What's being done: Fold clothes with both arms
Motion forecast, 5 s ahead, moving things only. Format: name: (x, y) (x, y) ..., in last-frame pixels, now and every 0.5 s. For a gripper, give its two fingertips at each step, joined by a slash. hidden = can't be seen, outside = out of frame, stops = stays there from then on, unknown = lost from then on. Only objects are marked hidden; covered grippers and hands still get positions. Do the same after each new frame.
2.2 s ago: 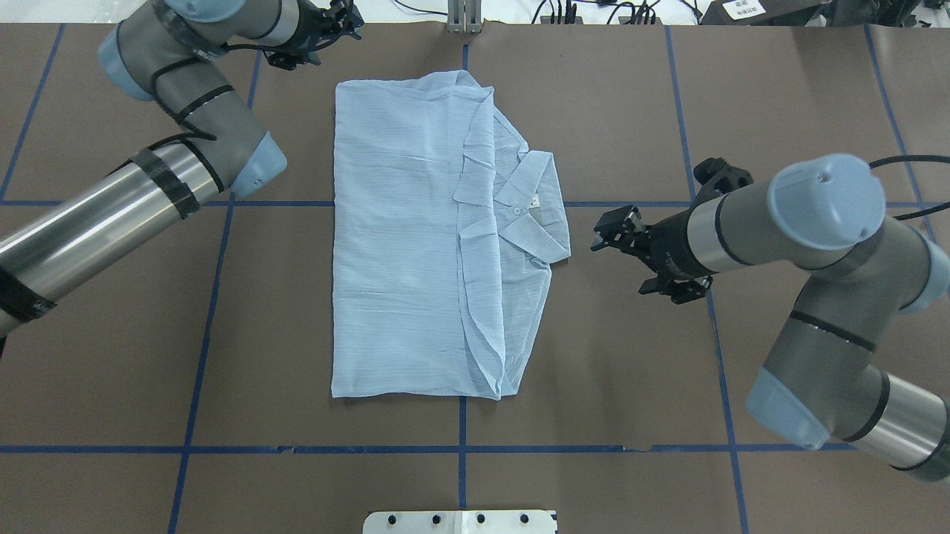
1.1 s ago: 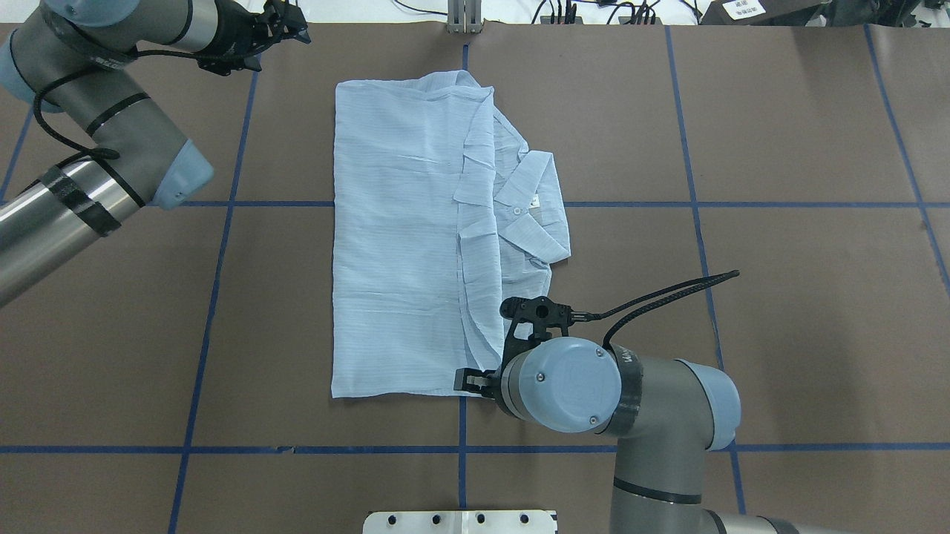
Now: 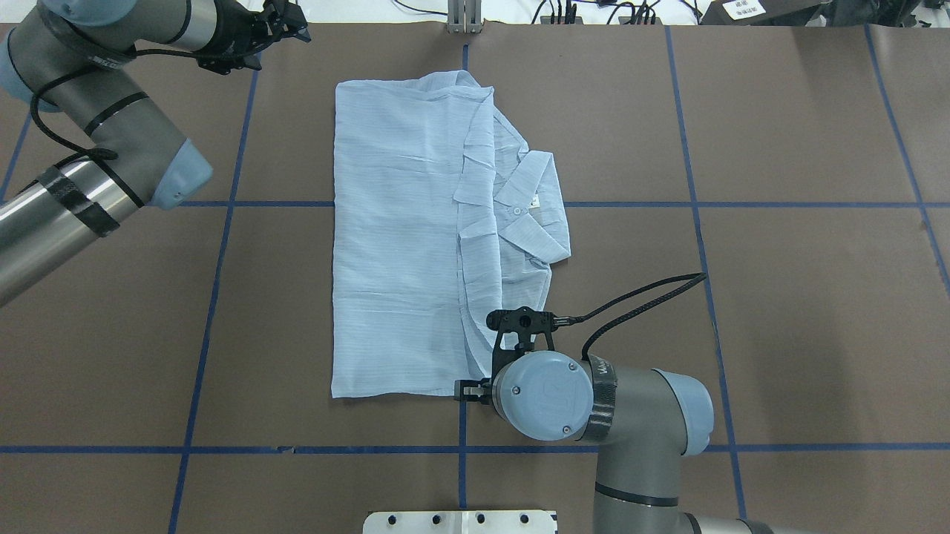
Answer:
robot's left gripper: (260, 63)/(305, 37) (260, 62)/(305, 37) (261, 56)/(307, 29) (257, 50)/(303, 23) (256, 48)/(303, 20) (256, 48)/(303, 20) (255, 47)/(302, 19) (255, 45)/(301, 16) (253, 44)/(300, 15) (248, 48)/(296, 19) (245, 51)/(292, 23)
robot's right gripper: (475, 391)/(533, 393) (491, 360)/(547, 358) (524, 338)/(580, 335) (578, 352)/(636, 349) (537, 344)/(594, 343) (495, 305)/(550, 302) (515, 280)/(568, 275) (577, 278)/(631, 271) (558, 281)/(614, 289) (500, 310)/(547, 346) (483, 335)/(520, 381)

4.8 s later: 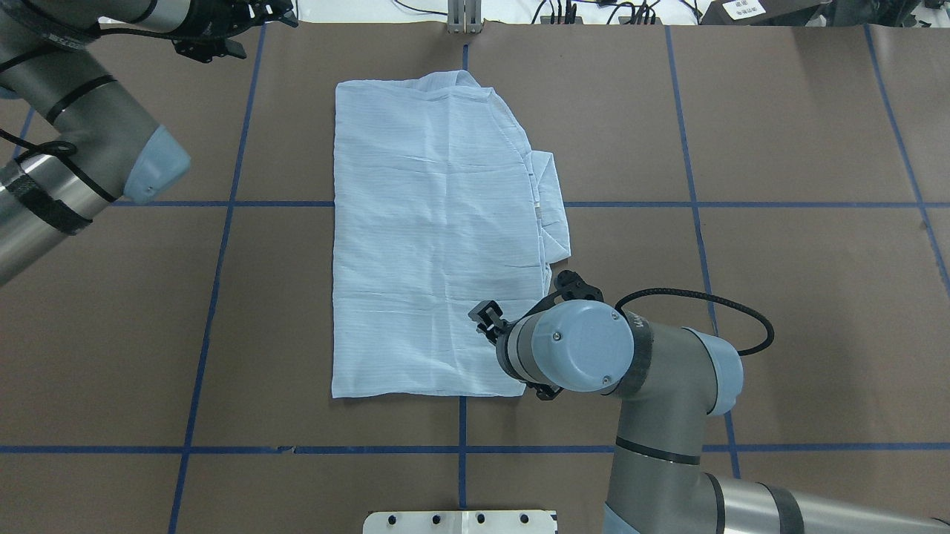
robot's left gripper: (245, 50)/(292, 22) (245, 51)/(293, 23) (246, 51)/(293, 22) (246, 50)/(293, 22) (246, 50)/(294, 21) (247, 48)/(294, 19) (244, 62)/(291, 32) (280, 182)/(325, 151) (334, 304)/(380, 274) (336, 357)/(382, 329) (325, 375)/(372, 348)
robot's right gripper: (484, 328)/(523, 373) (487, 338)/(521, 384) (493, 340)/(524, 384) (495, 342)/(527, 384) (501, 350)/(521, 378) (509, 362)/(509, 362) (505, 353)/(505, 354) stops

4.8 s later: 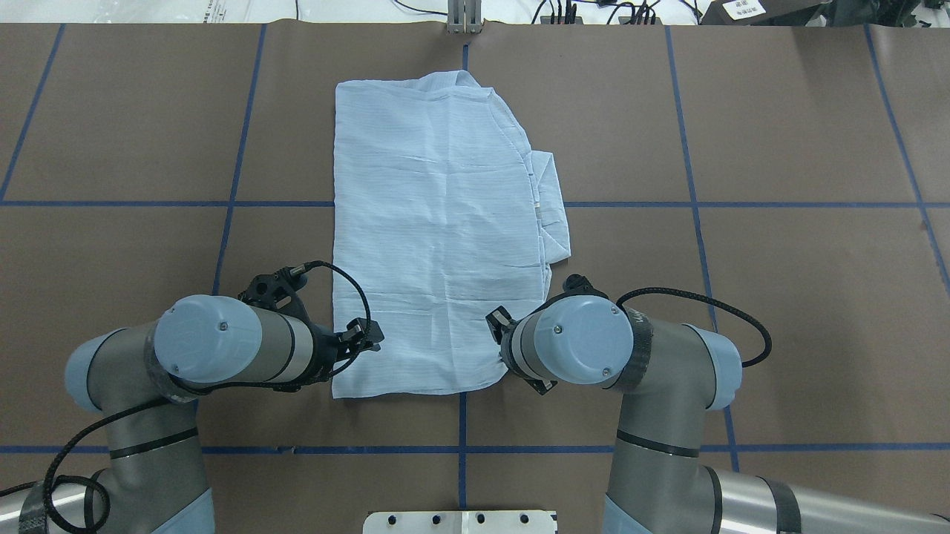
light blue shirt: (438, 233) (438, 233) (438, 232) (438, 216) (439, 200) (439, 185) (439, 174) (439, 166) stops
robot's left gripper: (329, 369)/(376, 342) (325, 385)/(373, 359) (335, 384)/(367, 367) (352, 375)/(354, 374) (357, 319)/(357, 319) (344, 208)/(345, 208) (348, 153)/(348, 153) (347, 121)/(348, 121) (346, 110)/(346, 109) (338, 107)/(346, 103) (311, 96)/(346, 74)
robot's right gripper: (506, 353)/(506, 353) (505, 353)/(505, 354) (504, 353)/(504, 354) (502, 353)/(503, 353) (502, 333)/(502, 333) (497, 236)/(497, 237) (487, 163)/(487, 164) (491, 139)/(492, 140) (494, 131)/(494, 132) (494, 122)/(497, 125) (494, 75)/(523, 109)

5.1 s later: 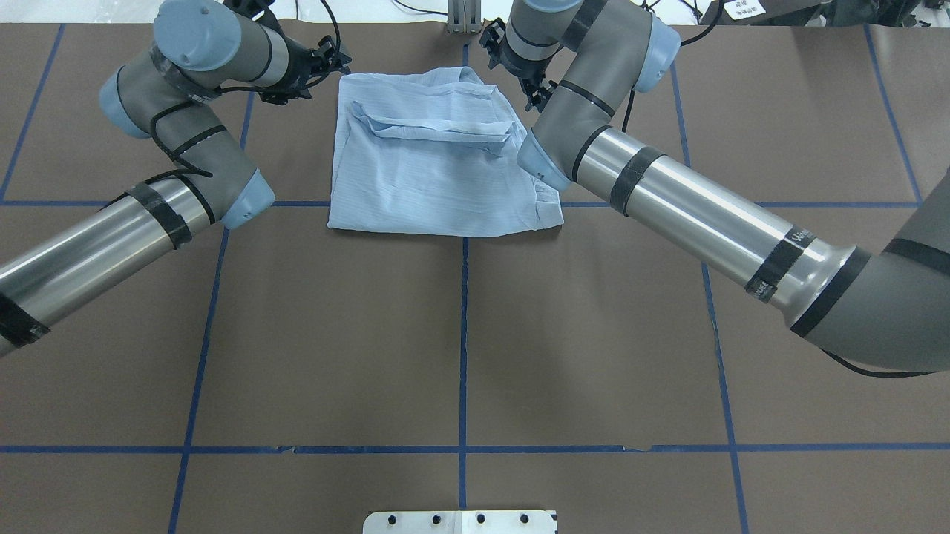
robot's left gripper: (308, 92)/(344, 70) (250, 73)/(288, 54) (131, 76)/(172, 72) outside outside outside outside outside stops
robot's right gripper: (496, 69)/(528, 106) (538, 63)/(576, 99) (675, 94)/(727, 117) (839, 134)/(899, 148) outside outside outside outside outside outside outside

